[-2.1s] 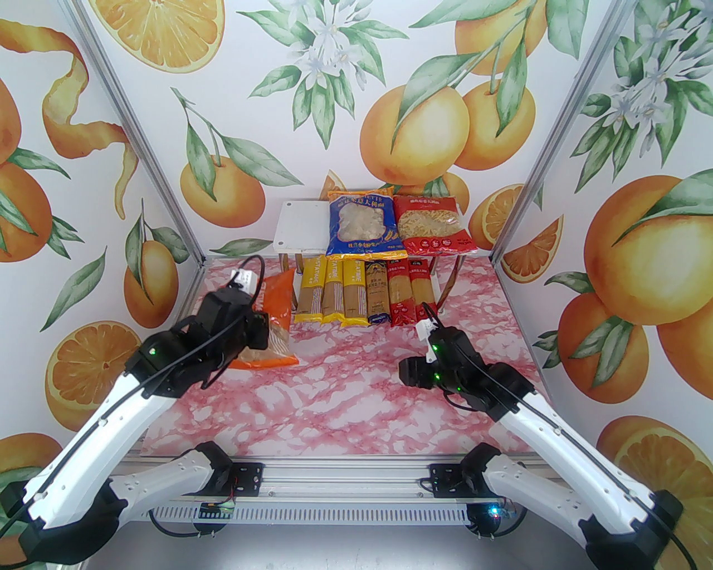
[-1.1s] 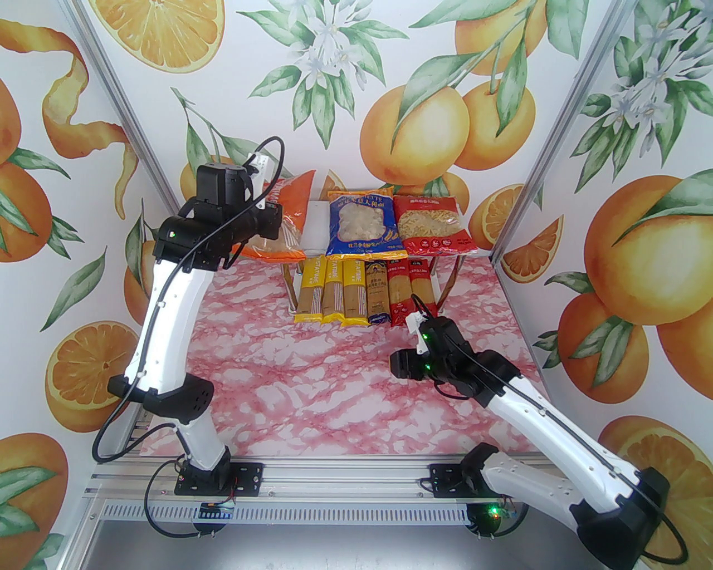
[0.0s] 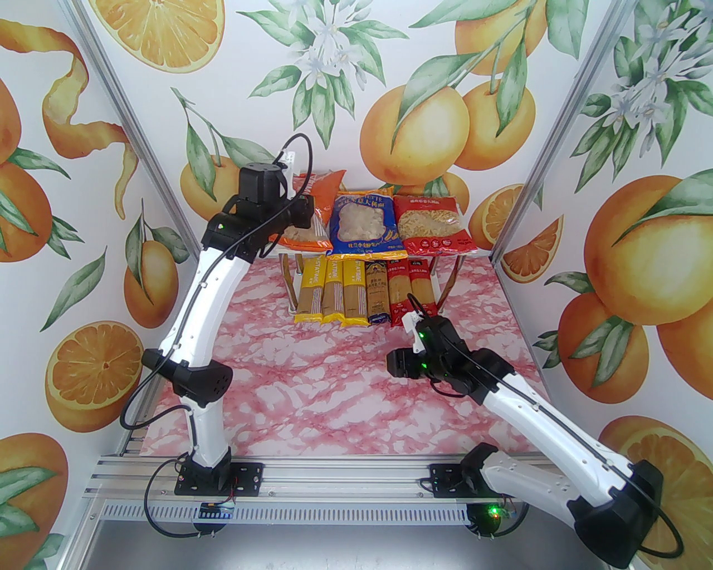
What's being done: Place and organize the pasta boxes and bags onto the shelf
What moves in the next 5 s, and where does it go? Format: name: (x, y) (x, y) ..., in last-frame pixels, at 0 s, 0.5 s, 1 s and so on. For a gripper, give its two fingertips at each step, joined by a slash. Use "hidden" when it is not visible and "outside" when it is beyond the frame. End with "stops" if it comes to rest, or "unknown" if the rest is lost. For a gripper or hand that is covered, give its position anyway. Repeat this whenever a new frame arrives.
orange pasta bag: (306, 213) (311, 214) (313, 215) (313, 217) (313, 218) (311, 218) (311, 219) (306, 226) stops
left gripper: (292, 207)/(308, 210) (300, 208)/(315, 212) (303, 208)/(322, 212) (293, 203)/(328, 205) (287, 194)/(331, 196) (279, 186)/(321, 188) (283, 194)/(323, 197) (287, 206)/(327, 212) (289, 203)/(334, 209) (289, 192)/(334, 197) (254, 188)/(300, 191)

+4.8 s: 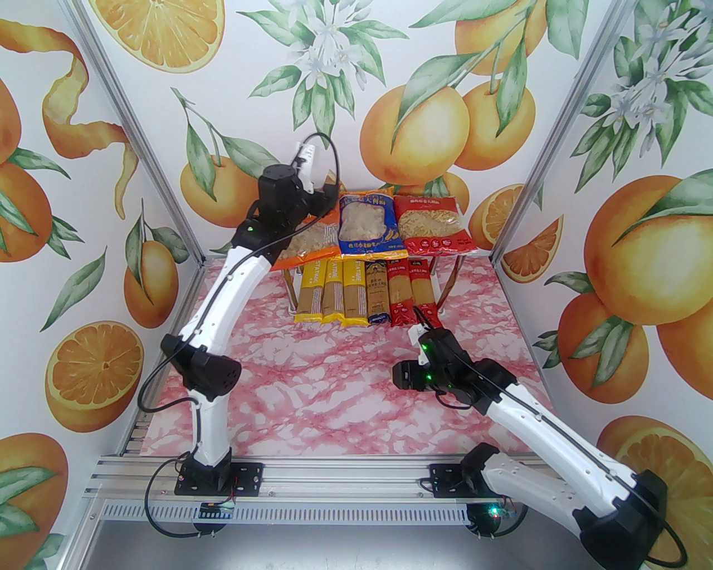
left gripper: (289, 185)/(334, 190) (212, 215)/(258, 215) (187, 314)/(233, 311) (190, 323)/(235, 320) (201, 322)/(246, 321) (213, 322)/(257, 322) (223, 321)/(266, 323) stops
right gripper: (398, 374)/(421, 354) (404, 368)/(430, 352) (430, 351)/(466, 346) (452, 336)/(496, 348) (455, 334)/(504, 350) (458, 332)/(512, 353) (462, 333)/(517, 357) (464, 332)/(511, 355) (454, 327)/(500, 343) (438, 322)/(484, 331) (431, 319)/(477, 327)

